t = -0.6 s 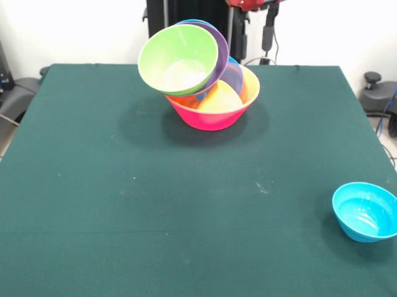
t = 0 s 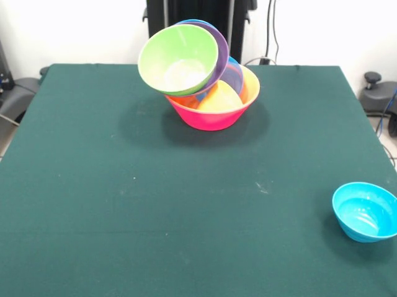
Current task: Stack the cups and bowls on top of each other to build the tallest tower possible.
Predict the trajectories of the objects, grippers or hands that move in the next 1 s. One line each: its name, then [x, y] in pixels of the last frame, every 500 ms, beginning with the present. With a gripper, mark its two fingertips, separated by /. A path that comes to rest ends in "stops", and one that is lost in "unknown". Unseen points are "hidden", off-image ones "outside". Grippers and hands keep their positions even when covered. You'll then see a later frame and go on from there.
gripper: outside/[258, 6] outside outside

